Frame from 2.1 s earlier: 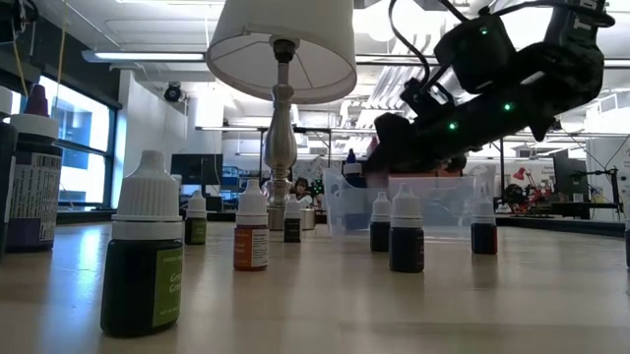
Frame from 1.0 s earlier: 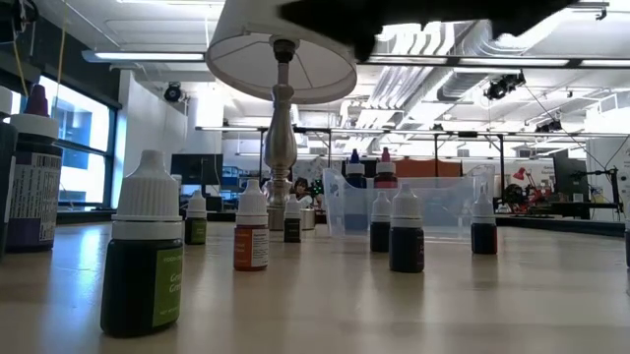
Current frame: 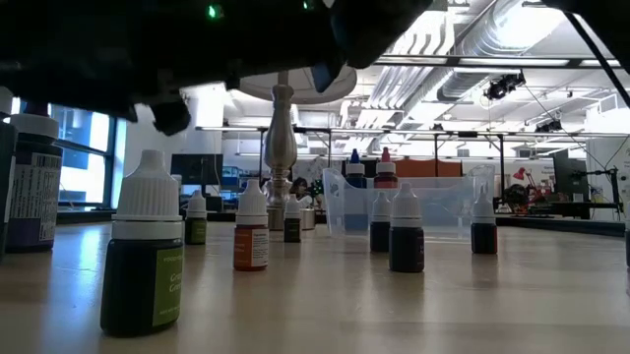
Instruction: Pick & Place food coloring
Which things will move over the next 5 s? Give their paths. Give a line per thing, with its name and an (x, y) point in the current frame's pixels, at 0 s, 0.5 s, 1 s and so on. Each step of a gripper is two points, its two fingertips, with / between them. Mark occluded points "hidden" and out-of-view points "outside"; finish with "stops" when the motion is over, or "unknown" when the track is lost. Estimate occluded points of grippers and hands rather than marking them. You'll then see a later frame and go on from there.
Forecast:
large dark green food coloring bottle: (1, 172) (3, 164) (186, 81) (343, 78) (401, 160) (411, 193) stops
robot's left gripper: outside outside outside outside outside outside outside outside outside (58, 18)/(34, 7) outside
robot's right gripper: outside outside (151, 12)/(157, 17) (397, 28)/(400, 28) (400, 127)/(403, 127) (403, 160)/(405, 160) (391, 144)/(399, 147) (325, 3)/(328, 19) outside outside/(295, 5) outside/(296, 10)

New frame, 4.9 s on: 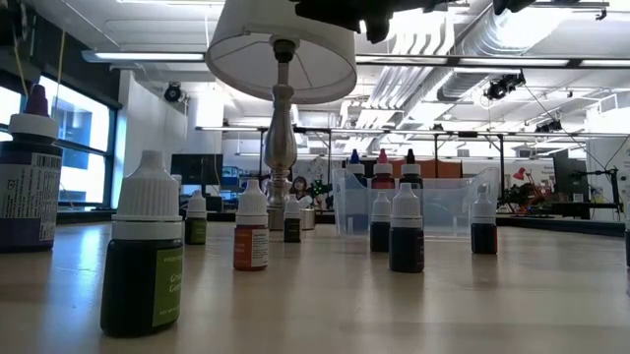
large purple food coloring bottle: (28, 175) (28, 175) (28, 175) (28, 175) (31, 175) (166, 124) (300, 72) (412, 70) (456, 133) (442, 174) (429, 198)
robot's left gripper: outside (40, 18)/(15, 1) (43, 68)/(20, 55) (44, 92)/(22, 82) (54, 106)/(50, 105) (153, 16)/(153, 16) (288, 19)/(288, 19) (415, 50)/(416, 50) (463, 85)/(464, 85) (444, 137)/(445, 137) (432, 141)/(442, 140)
robot's right gripper: outside/(295, 7) (290, 7)/(296, 17) (290, 6)/(296, 16) (290, 6)/(296, 16) (290, 6)/(296, 16) (314, 10)/(320, 18) (421, 91)/(420, 96) (485, 113)/(482, 121) (509, 114)/(502, 126) (510, 112)/(503, 125) (509, 105)/(501, 119)

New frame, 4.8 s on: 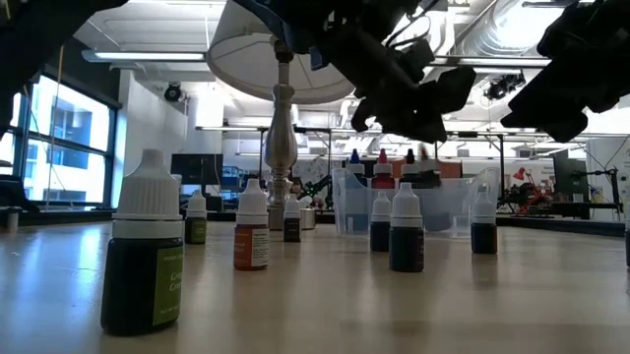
large pink food coloring bottle: (383, 193) (383, 193) (383, 193) (383, 194) (383, 194) (385, 199) (392, 210) (401, 218) (404, 219) (404, 219) (409, 219)
large dark green food coloring bottle: (411, 193) (411, 193) (411, 193) (411, 193) (411, 193) (415, 193) (422, 193) (432, 193) (434, 193) (441, 193) (449, 193)
large purple food coloring bottle: (431, 191) (425, 208) (422, 218) (422, 218) (423, 218) (424, 218) (427, 218) (434, 220) (436, 220) (438, 220) (436, 215)
robot's left gripper: (433, 142)/(441, 141) (445, 63)/(454, 59) outside outside (191, 6)/(190, 1) (189, 7)/(188, 1) (189, 7)/(188, 2) (191, 6)/outside outside stops
robot's right gripper: (509, 106)/(502, 120) (504, 103)/(496, 115) (465, 96)/(459, 106) (371, 158)/(375, 158) (374, 190)/(375, 189) (370, 214)/(369, 212) (387, 226)/(384, 224) (397, 209)/(396, 209) (391, 113)/(390, 114) (403, 213)/(399, 209) (411, 240)/(405, 235)

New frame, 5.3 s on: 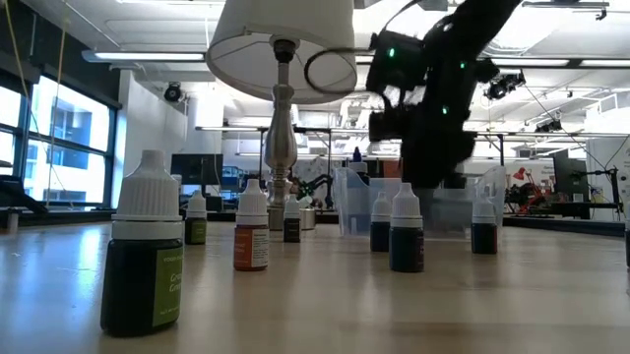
large pink food coloring bottle: (413, 218) (413, 219) (413, 219) (413, 219) (413, 219) (413, 219) (413, 219) (413, 219) (413, 219) (408, 219) (400, 218)
large purple food coloring bottle: (435, 210) (407, 105) (446, 159) (448, 167) (469, 181) (476, 187) (471, 187) (471, 187) (471, 187) (468, 187) (461, 188)
clear plastic bin: (420, 204) (420, 204) (420, 204) (420, 204) (420, 204) (420, 204) (420, 204) (420, 204) (420, 204) (415, 204) (407, 204)
robot's right gripper: (405, 217)/(403, 217) (367, 88)/(369, 92) (416, 129)/(420, 132) (419, 139)/(424, 141) (420, 145)/(424, 148) (420, 143)/(424, 145) (389, 82)/(391, 85) (389, 172)/(392, 173) (410, 209)/(413, 207) (410, 218)/(411, 215) (380, 212)/(383, 208)

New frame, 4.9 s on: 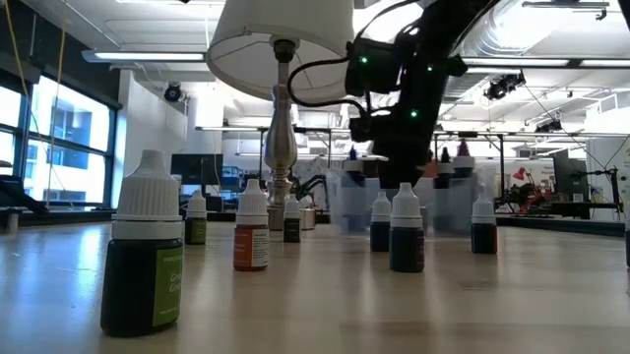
large pink food coloring bottle: (402, 218) (392, 218) (390, 218) (390, 218) (390, 218) (390, 218) (390, 218) (390, 214) (393, 191) (395, 168) (394, 143)
large purple food coloring bottle: (464, 188) (450, 189) (447, 189) (446, 189) (446, 189) (446, 189) (446, 189) (447, 189) (450, 189) stops
large blue food coloring bottle: (353, 191) (341, 191) stops
clear plastic bin: (409, 204) (396, 204) (393, 204) (393, 204) (393, 204) (393, 204) (393, 204) (393, 204) (396, 204) stops
robot's right gripper: (387, 214)/(390, 211) (378, 210)/(382, 207) (382, 212)/(386, 208) (386, 213)/(389, 211) (387, 214)/(390, 211) (382, 213)/(385, 211) (384, 216)/(389, 213) (387, 221)/(391, 216) (398, 232)/(401, 228) (393, 182)/(396, 183) (403, 126)/(406, 133)

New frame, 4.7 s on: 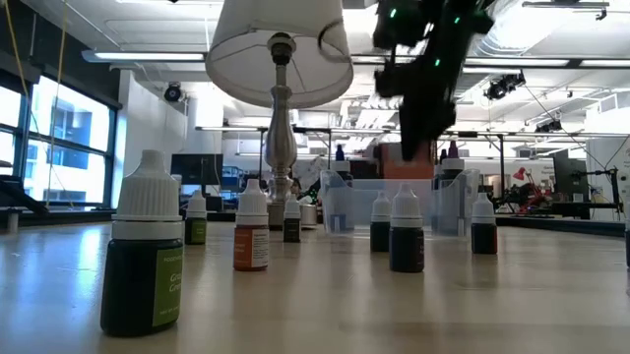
large pink food coloring bottle: (396, 158) (392, 132) (380, 93) (362, 44) (360, 27) (361, 17) (361, 12) (360, 15) (360, 15) (360, 16) (365, 62)
robot's left gripper: outside outside outside outside outside outside outside outside outside outside (331, 12)/(332, 10)
robot's right gripper: (406, 159)/(410, 161) (407, 136)/(408, 143) (370, 81)/(367, 94) (360, 51)/(357, 65) (369, 33)/(359, 50) (361, 13)/(352, 32) (361, 14)/(352, 32) (361, 15)/(352, 33) (362, 16)/(353, 34) (362, 20)/(352, 37) (364, 49)/(359, 63)

